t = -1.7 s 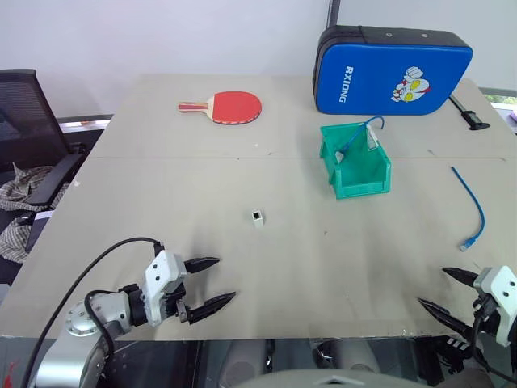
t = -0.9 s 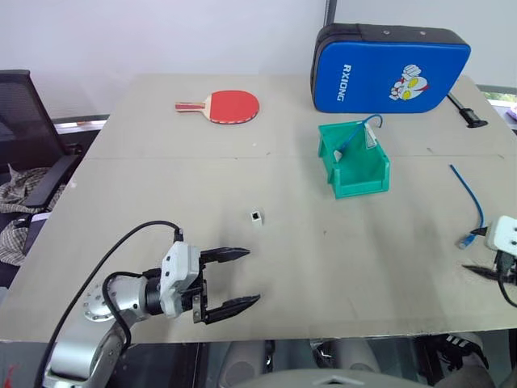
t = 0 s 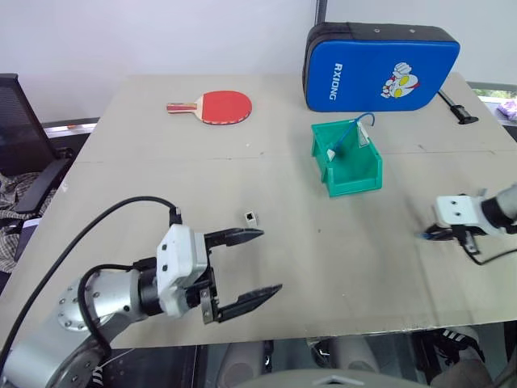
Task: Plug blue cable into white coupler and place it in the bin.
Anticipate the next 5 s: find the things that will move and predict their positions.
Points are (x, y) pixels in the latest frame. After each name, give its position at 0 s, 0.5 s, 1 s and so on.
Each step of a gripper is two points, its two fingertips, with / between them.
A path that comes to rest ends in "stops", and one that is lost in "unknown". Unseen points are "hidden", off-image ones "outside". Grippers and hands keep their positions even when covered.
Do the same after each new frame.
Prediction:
blue network cable: (459, 221) (413, 218) (386, 215) (385, 213) (385, 214) (382, 205) (376, 192) (374, 193) (387, 187) (386, 188) (376, 181)
white coupler: (257, 218) hidden hidden hidden hidden hidden (257, 218) hidden hidden (257, 218) (274, 219)
left gripper: (264, 232)/(283, 285) (285, 217)/(301, 260) (308, 205)/(322, 240) (330, 202)/(340, 235) (340, 214)/(346, 236) (343, 218)/(345, 222) (340, 206)/(342, 210) (338, 210)/(340, 213) (339, 214)/(340, 217) (288, 178)/(299, 196) (288, 183)/(298, 202)
right gripper: (425, 231)/(422, 237) (379, 221)/(379, 240) (378, 218)/(370, 245) (422, 227)/(397, 256) (427, 236)/(395, 268) (413, 232)/(381, 257) (383, 215)/(361, 227) (359, 201)/(350, 206) (352, 200)/(347, 203) (352, 198)/(347, 202) (343, 197)/(338, 201)

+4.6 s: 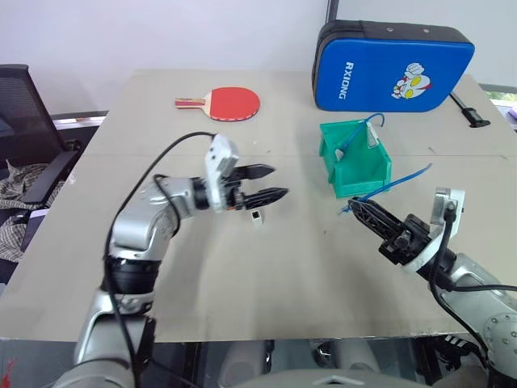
blue network cable: (385, 188) (374, 180) (363, 171) (349, 167) (348, 168) (346, 170) (344, 168) (326, 168) (318, 169) (308, 162) (322, 142)
white coupler: (257, 218) (278, 220) (299, 221) (318, 222) (318, 222) (317, 222) (317, 223) (317, 224) (315, 223) (312, 215) (323, 197)
left gripper: (275, 169)/(289, 190) (291, 187)/(301, 204) (306, 204)/(312, 219) (321, 218)/(324, 230) (320, 218)/(323, 230) (320, 218)/(323, 230) (319, 219)/(322, 231) (319, 220)/(322, 231) (316, 219)/(320, 230) (315, 212)/(319, 222) (306, 202)/(314, 216)
right gripper: (352, 198)/(347, 201) (340, 196)/(336, 200) (329, 195)/(324, 200) (316, 197)/(313, 204) (317, 200)/(314, 206) (318, 203)/(315, 209) (319, 208)/(317, 216) (315, 210)/(314, 218) (317, 199)/(312, 214) (339, 192)/(319, 217) (353, 178)/(332, 200)

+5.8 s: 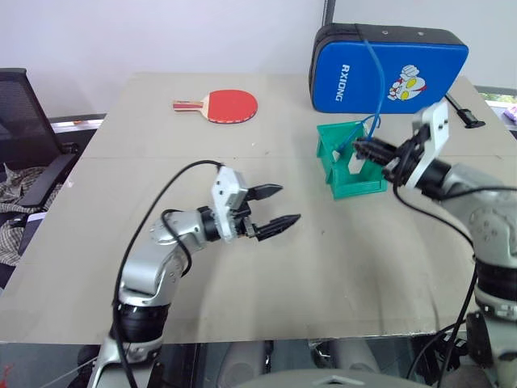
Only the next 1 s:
blue network cable: (377, 101) (363, 133) (355, 139)
left gripper: (284, 188)/(301, 215) (271, 172)/(293, 198) (256, 183)/(278, 207)
right gripper: (355, 139)/(352, 144) (374, 139)/(360, 146) (413, 178)/(389, 201)

